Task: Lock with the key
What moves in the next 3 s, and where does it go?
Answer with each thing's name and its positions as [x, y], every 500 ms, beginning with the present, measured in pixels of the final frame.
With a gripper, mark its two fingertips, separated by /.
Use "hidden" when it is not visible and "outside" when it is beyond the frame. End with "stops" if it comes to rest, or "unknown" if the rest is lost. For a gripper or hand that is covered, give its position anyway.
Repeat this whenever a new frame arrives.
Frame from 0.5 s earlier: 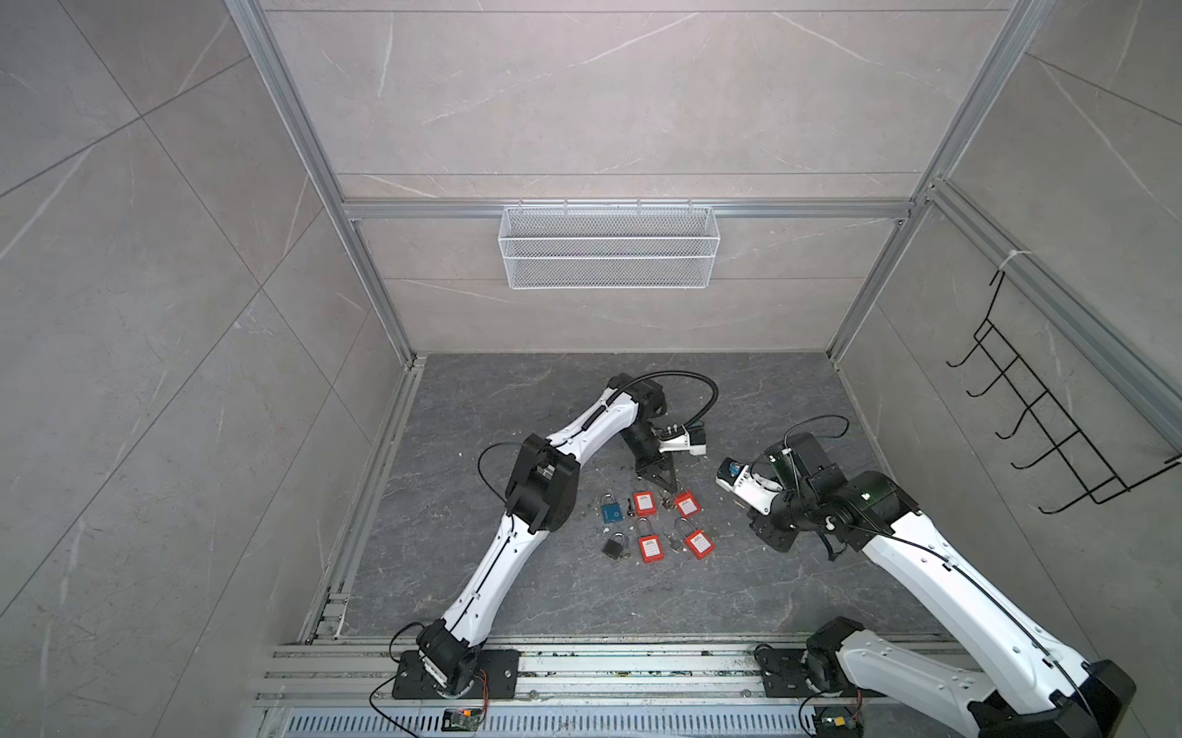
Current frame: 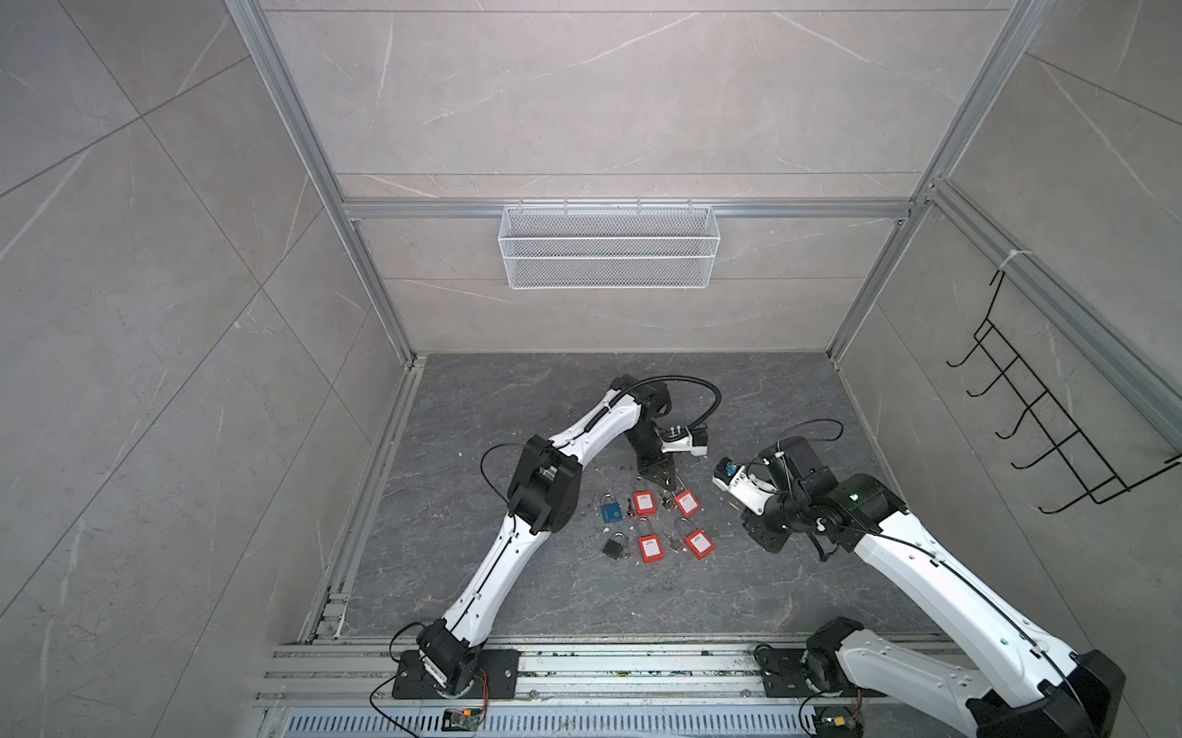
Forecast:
left gripper: [674, 489]/[669, 489] [653, 464]/[648, 465] [633, 438]/[627, 441] [605, 452]/[599, 457] [568, 471]/[563, 478] [514, 471]/[515, 476] [489, 465]/[493, 469]
right gripper: [742, 520]/[746, 513] [725, 505]/[729, 498] [707, 490]/[712, 484] [692, 484]/[697, 479] [689, 474]/[695, 470] [722, 468]/[728, 464] [743, 462]/[747, 458]

